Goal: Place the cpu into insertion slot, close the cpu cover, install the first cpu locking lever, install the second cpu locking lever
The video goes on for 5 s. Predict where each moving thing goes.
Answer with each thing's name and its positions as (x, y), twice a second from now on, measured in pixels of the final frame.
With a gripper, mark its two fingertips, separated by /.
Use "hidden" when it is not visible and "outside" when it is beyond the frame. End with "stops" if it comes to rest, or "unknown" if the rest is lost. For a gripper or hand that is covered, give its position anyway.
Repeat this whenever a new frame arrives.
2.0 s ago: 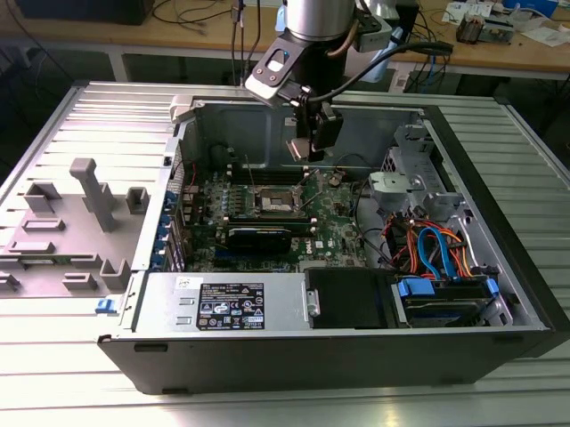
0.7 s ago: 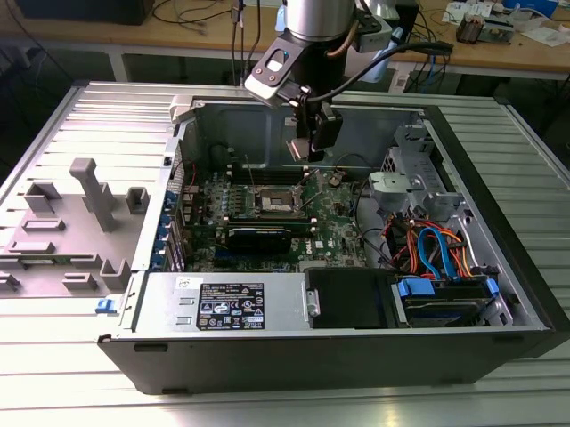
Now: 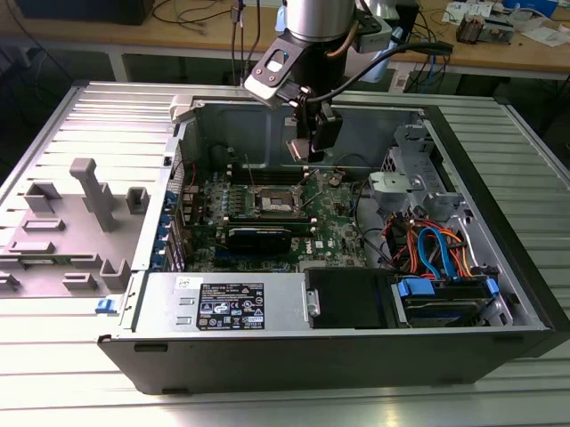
silver CPU chip: (301, 149) (301, 149) (300, 149) (299, 150) (297, 151) (296, 152) (294, 153) (291, 154) (290, 154) (287, 157) (285, 159)
gripper: (311, 159)/(302, 140) (311, 159)/(302, 140) (311, 160)/(302, 141) (311, 161)/(302, 142) (307, 162)/(299, 143) (304, 162)/(297, 143) (303, 163)/(295, 144) (300, 164)/(293, 145) (299, 165)/(292, 146) (295, 168)/(289, 148) (294, 169)/(288, 149)

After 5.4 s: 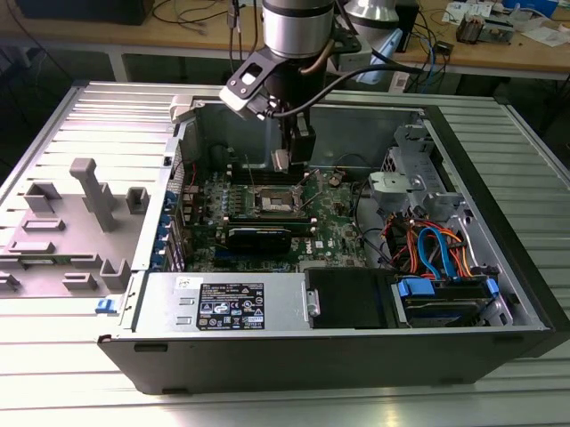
silver CPU chip: (284, 160) (284, 161) (283, 162) (283, 163) (282, 165) (282, 167) (281, 168) stops
gripper: (292, 170)/(287, 151) (291, 171)/(286, 152) (290, 172)/(286, 152) (290, 173)/(285, 154) (288, 178)/(284, 158) (288, 178)/(285, 158) stops

